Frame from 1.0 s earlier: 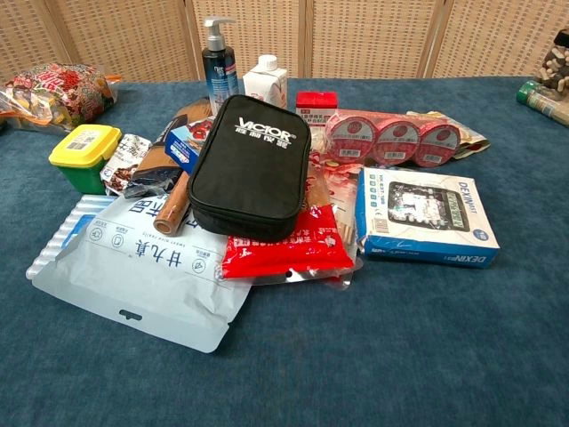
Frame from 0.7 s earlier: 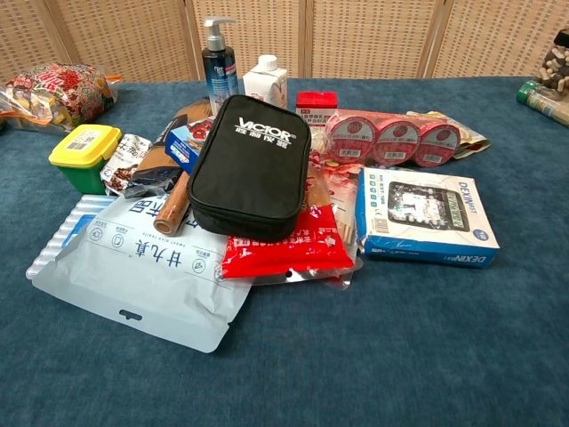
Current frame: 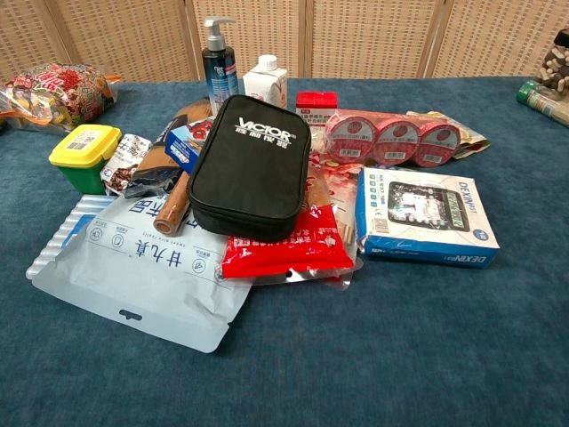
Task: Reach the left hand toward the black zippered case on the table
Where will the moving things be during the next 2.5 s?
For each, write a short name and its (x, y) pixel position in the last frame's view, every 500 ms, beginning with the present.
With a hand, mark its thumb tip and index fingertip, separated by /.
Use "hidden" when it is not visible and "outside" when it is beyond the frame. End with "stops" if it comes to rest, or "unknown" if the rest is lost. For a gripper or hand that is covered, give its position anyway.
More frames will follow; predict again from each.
black zippered case: (250, 167) (250, 167) (250, 167) (254, 169) (260, 165) (266, 157)
left robot hand: outside (92, 164)/(188, 84) (172, 185)/(265, 117) (198, 202)/(304, 152) (212, 195)/(284, 168) (216, 176)/(274, 147)

